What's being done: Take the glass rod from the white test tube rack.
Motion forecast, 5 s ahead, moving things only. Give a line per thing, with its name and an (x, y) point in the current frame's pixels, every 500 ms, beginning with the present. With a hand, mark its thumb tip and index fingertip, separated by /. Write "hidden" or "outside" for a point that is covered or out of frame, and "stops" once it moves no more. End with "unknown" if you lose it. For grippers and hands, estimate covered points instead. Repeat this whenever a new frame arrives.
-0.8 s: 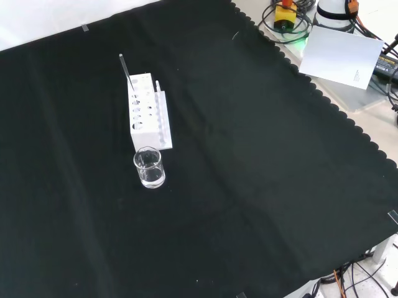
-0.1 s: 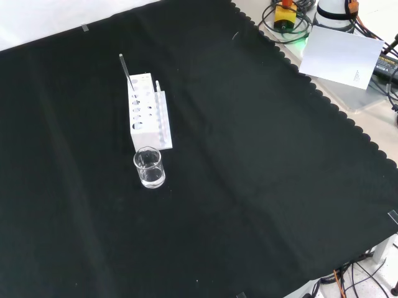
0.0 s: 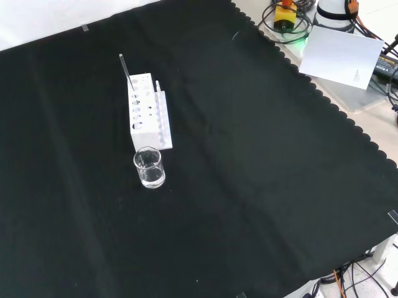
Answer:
white five-fingered robot hand: outside outside outside (166, 2)/(123, 0) (144, 13)/(102, 8) (134, 28)/(95, 24) (130, 41)/(94, 40) (131, 53)/(96, 53) (135, 63)/(106, 63) (138, 67)/(116, 68) (135, 64)/(116, 66)

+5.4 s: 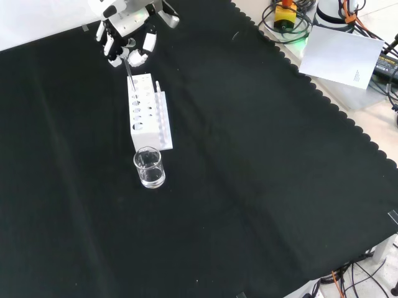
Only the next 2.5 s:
glass rod: (132, 81) (132, 81) (132, 81) (135, 70) (138, 58) (141, 48)
white five-fingered robot hand: (133, 62)/(116, 63) (133, 65)/(119, 67) (132, 65)/(122, 66) (140, 50)/(129, 50) (147, 35)/(136, 33) (153, 23)/(142, 21)

